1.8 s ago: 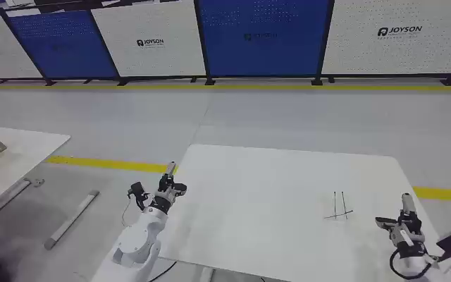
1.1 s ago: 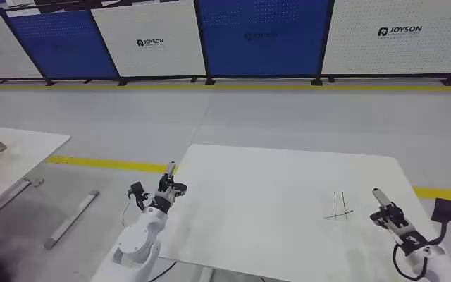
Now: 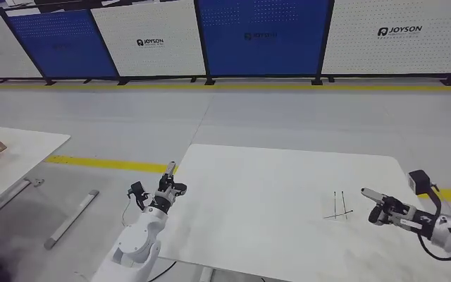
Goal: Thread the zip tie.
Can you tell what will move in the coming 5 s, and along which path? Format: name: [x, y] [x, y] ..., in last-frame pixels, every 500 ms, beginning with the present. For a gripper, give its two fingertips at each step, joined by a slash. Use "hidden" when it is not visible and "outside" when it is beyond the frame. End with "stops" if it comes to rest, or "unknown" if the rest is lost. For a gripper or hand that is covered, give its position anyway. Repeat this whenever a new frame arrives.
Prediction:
robot's right gripper: [363, 190]/[370, 214] [362, 190]/[369, 214] [344, 189]/[355, 212] [333, 194]/[346, 218] [352, 190]/[361, 215] [351, 195]/[363, 224] [350, 192]/[366, 217] [342, 194]/[361, 218] [342, 192]/[361, 215] [343, 195]/[364, 217] [344, 202]/[357, 214]

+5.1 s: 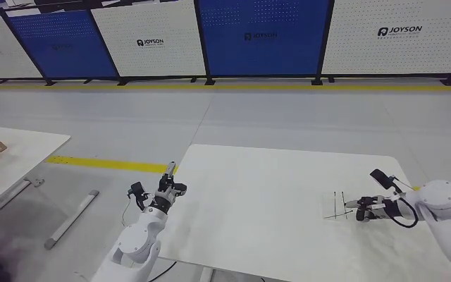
black zip tie: [338, 215] [338, 215] [338, 215] [338, 213] [340, 210] [340, 209] [333, 211] [323, 215] [321, 213] [310, 204] [300, 199]
robot's right gripper: [345, 203]/[358, 215] [345, 205]/[356, 215] [346, 207]/[353, 214] [350, 210]/[350, 210] [354, 205]/[355, 205] [354, 206]/[354, 207] [348, 202]/[348, 202] [337, 212]/[337, 212] [335, 212]/[335, 212] [317, 196]/[317, 196] [313, 196]/[314, 196]

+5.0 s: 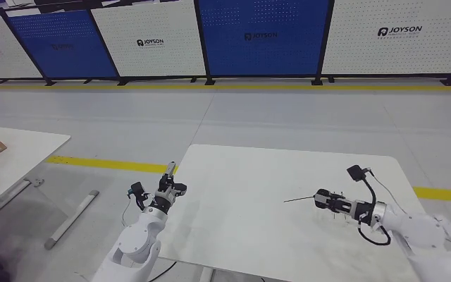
black zip tie: [300, 199] [287, 202] [285, 195] [278, 195] [270, 195] [265, 195] [262, 192] [259, 190] [257, 191] [253, 192] [253, 192]
robot's left gripper: [181, 185]/[172, 161] [181, 184]/[172, 161] [181, 184]/[172, 157] [210, 202]/[208, 171] [212, 206]/[209, 174] [225, 213]/[216, 175] [230, 215]/[222, 178] [236, 215]/[227, 177] [241, 208]/[231, 170] [248, 211]/[236, 172] [255, 211]/[242, 174]
robot's right gripper: [313, 196]/[314, 196] [300, 198]/[300, 198] [298, 191]/[298, 191] [288, 186]/[288, 186] [280, 188]/[280, 188] [272, 193]/[273, 193] [267, 191]/[267, 191] [264, 190]/[264, 190] [264, 190]/[264, 190] [258, 191]/[258, 191] [258, 191]/[258, 191]

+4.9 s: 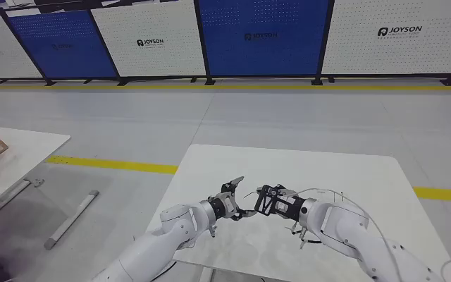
black zip tie: [253, 192] [252, 192] [250, 192] [244, 189] [239, 187] [240, 190] [243, 192] [246, 193] [251, 197] stops
robot's left gripper: [255, 213]/[241, 173] [253, 194]/[251, 188] [253, 194]/[253, 193] [240, 183]/[240, 183] [240, 184]/[240, 184] [241, 188]/[241, 187] [241, 189]/[241, 189] [247, 189]/[247, 189] [252, 195]/[252, 195] stops
robot's right gripper: [258, 191]/[258, 191] [258, 191]/[258, 191] [257, 193]/[260, 187] [269, 212]/[294, 182] [268, 213]/[292, 188] [276, 206]/[285, 208] [276, 209]/[283, 213] [272, 204]/[270, 216] [269, 201]/[268, 214] [268, 200]/[267, 213] [263, 203]/[263, 209]

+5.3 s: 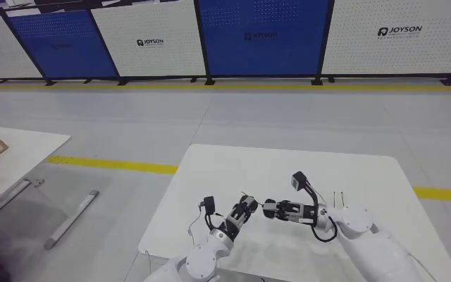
robot's left gripper: [253, 195]/[253, 195] [250, 204]/[252, 188] [243, 215]/[252, 194] [243, 216]/[251, 194] [250, 218]/[254, 195] [248, 208]/[250, 186] [250, 212]/[254, 192] [254, 201]/[254, 199] [254, 209]/[255, 200] [255, 206]/[255, 205] [255, 208]/[256, 204]

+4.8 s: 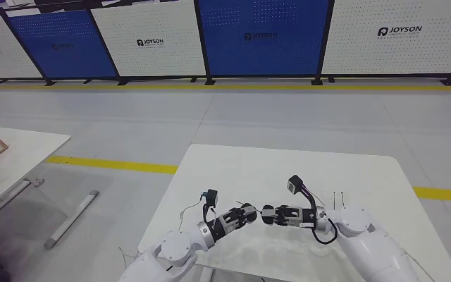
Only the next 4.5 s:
black zip tie: [250, 207] [251, 207] [250, 206] [249, 205] [248, 204] [247, 202] [240, 191] [235, 169] [234, 163] [238, 176]
robot's left gripper: [256, 206]/[256, 206] [253, 210]/[256, 201] [253, 206]/[254, 202] [254, 203]/[254, 203] [254, 204]/[254, 204] [249, 199]/[249, 199] [242, 188]/[242, 188] [236, 166]/[236, 166] [235, 159]/[235, 159] [239, 165]/[238, 165]
robot's right gripper: [260, 213]/[260, 213] [260, 213]/[260, 213] [260, 213]/[260, 213] [260, 213]/[260, 213] [262, 210]/[262, 210] [287, 193]/[278, 208] stops

